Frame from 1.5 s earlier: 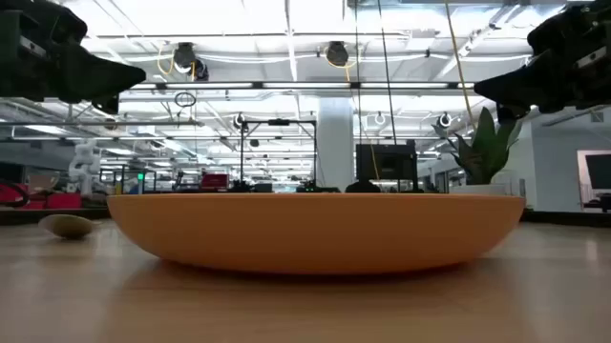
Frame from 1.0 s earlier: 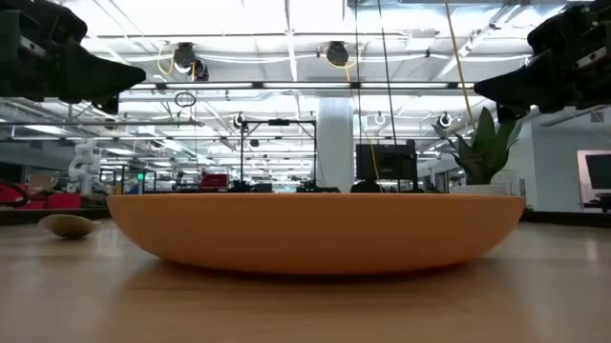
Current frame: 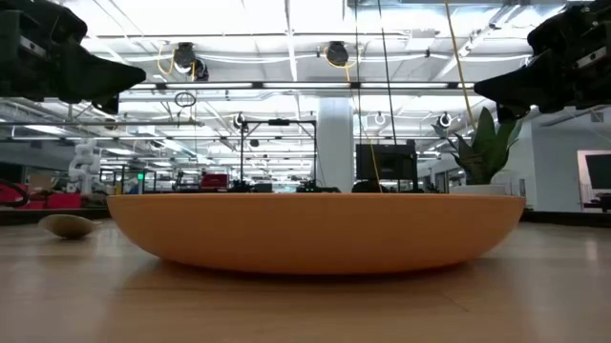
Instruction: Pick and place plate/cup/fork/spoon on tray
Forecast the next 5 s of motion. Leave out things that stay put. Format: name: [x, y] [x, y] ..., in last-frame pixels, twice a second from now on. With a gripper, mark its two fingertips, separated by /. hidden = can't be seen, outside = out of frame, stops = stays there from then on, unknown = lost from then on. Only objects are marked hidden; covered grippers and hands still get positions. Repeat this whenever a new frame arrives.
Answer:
robot's left gripper: [145, 76]/[144, 75] [145, 76]/[144, 75] [146, 76]/[144, 76] [147, 72]/[145, 71] [147, 73]/[145, 72] [147, 73]/[145, 72] [147, 73]/[145, 71] [143, 21]/[142, 19] outside outside outside
robot's right gripper: [481, 97]/[481, 97] [481, 97]/[481, 97] [480, 97]/[480, 97] [477, 73]/[477, 73] outside outside outside outside outside [402, 3]/[402, 3] [403, 1]/[403, 1]

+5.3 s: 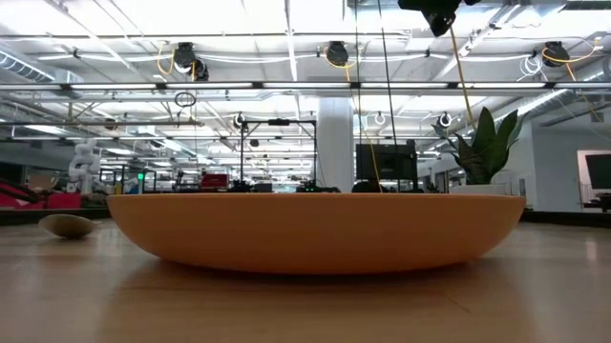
amber textured cup: hidden hidden hidden hidden [37, 62] [145, 56] [205, 51] [234, 47] [263, 43] [269, 65] [274, 87]
robot's left gripper: outside outside outside outside outside outside outside outside outside outside [232, 7]/[230, 1]
robot's right gripper: [403, 2]/[403, 2] outside outside outside [326, 48]/[325, 49] [300, 64]/[294, 69] [293, 42]/[286, 59] [271, 67]/[278, 78] [270, 64]/[277, 76] [272, 70]/[277, 79] [288, 112]/[291, 112]

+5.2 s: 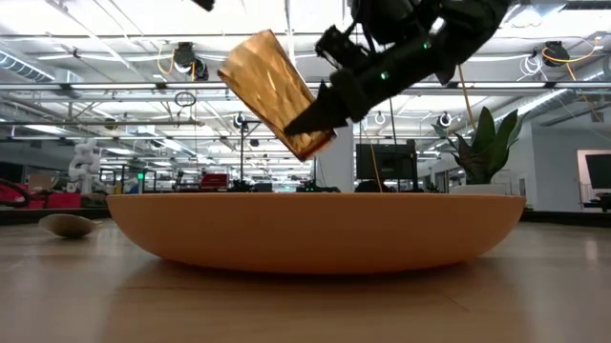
amber textured cup: [277, 95] [315, 111] [353, 126] [364, 145] [366, 153] [367, 154] [368, 154] [369, 113] [359, 109] [358, 104] [357, 88]
robot's left gripper: [211, 15]/[212, 10] [198, 75]/[204, 78] [203, 92]/[212, 96] [224, 85]/[233, 87] [230, 93]/[239, 94] [231, 92]/[241, 93] [260, 95]/[269, 94] [301, 76]/[307, 69] [330, 97]/[340, 89] [331, 97]/[341, 88] [336, 92]/[344, 81]
robot's right gripper: [296, 130]/[301, 127] [323, 146]/[334, 143] [356, 145]/[373, 143] [364, 155]/[382, 157] [366, 177]/[383, 177] [366, 177]/[382, 177] [365, 168]/[381, 169] [362, 129]/[373, 136] [352, 127]/[361, 133] [352, 126]/[360, 131] [349, 103]/[350, 114]

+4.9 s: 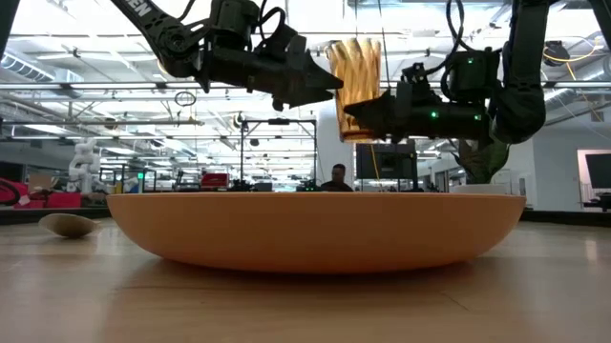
amber textured cup: [356, 90] [362, 82] [361, 82] [362, 82] [363, 83] [364, 82] [364, 80] [365, 87] [371, 123] [361, 189] [361, 188]
robot's left gripper: [334, 94]/[343, 84] [346, 97]/[355, 83] [351, 105]/[360, 95] [350, 98]/[358, 88] [351, 96]/[358, 85] [350, 97]/[358, 87] [349, 94]/[358, 82] [348, 97]/[357, 85] [348, 103]/[356, 94] [347, 123]/[351, 119] [334, 160]/[337, 156]
robot's right gripper: [350, 108]/[354, 118] [346, 96]/[345, 108] [342, 90]/[342, 103] [342, 96]/[343, 108] [343, 95]/[343, 112] [351, 99]/[352, 118] [368, 118]/[371, 129] [412, 91]/[417, 99] [398, 27]/[399, 33] [403, 114]/[404, 109] [413, 162]/[414, 158]

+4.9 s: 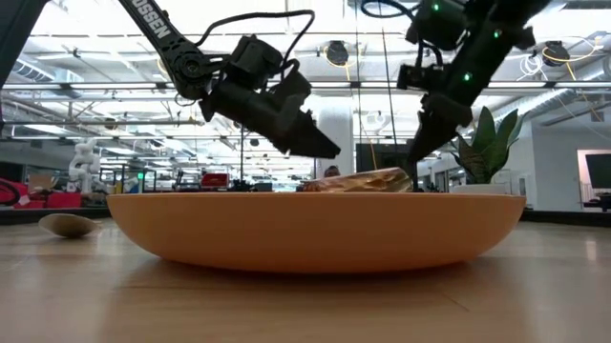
amber textured cup: [361, 189] [364, 187] [368, 170] [375, 142] [378, 104] [363, 109] [372, 143] [380, 160] [385, 170] [389, 177] [389, 177]
robot's left gripper: [336, 156]/[340, 152] [332, 163]/[335, 161] [328, 147]/[333, 146] [323, 91]/[328, 85] [327, 94]/[334, 89] [326, 97]/[333, 91] [329, 94]/[336, 87] [331, 95]/[337, 88] [335, 89]/[341, 83] stops
robot's right gripper: [412, 155]/[413, 149] [415, 173]/[414, 173] [406, 151]/[405, 151] [401, 105]/[401, 105] [395, 66]/[395, 66] [371, 72]/[371, 72] [374, 103]/[374, 103] [382, 122]/[382, 122] [390, 137]/[390, 137] [390, 139]/[390, 139] [387, 135]/[388, 134]

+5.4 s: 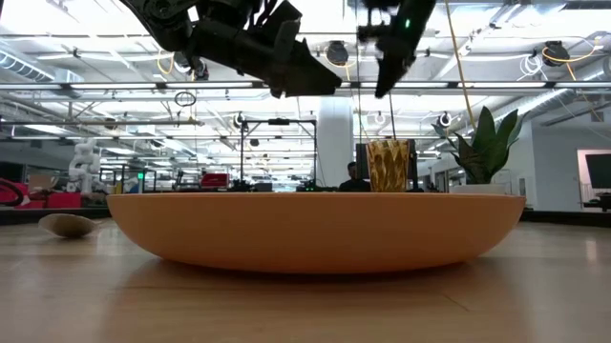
orange plate: [316, 232] [316, 232] [316, 232] [316, 232] [316, 232] [316, 232] [316, 232] [305, 230] [298, 175] [316, 74] [321, 42]
robot's left gripper: [335, 90]/[341, 83] [327, 113]/[332, 105] [306, 126]/[302, 111] [234, 72]/[201, 37] [267, 8]/outside [177, 102]/[80, 69] [166, 191]/[79, 211] [144, 218]/[95, 232] [120, 212]/[115, 213] [211, 5]/[205, 4] [253, 53]/[251, 54]
robot's right gripper: [380, 96]/[382, 96] [384, 33]/[385, 40] [404, 30]/[397, 41] outside/[392, 17] outside outside outside outside outside outside outside

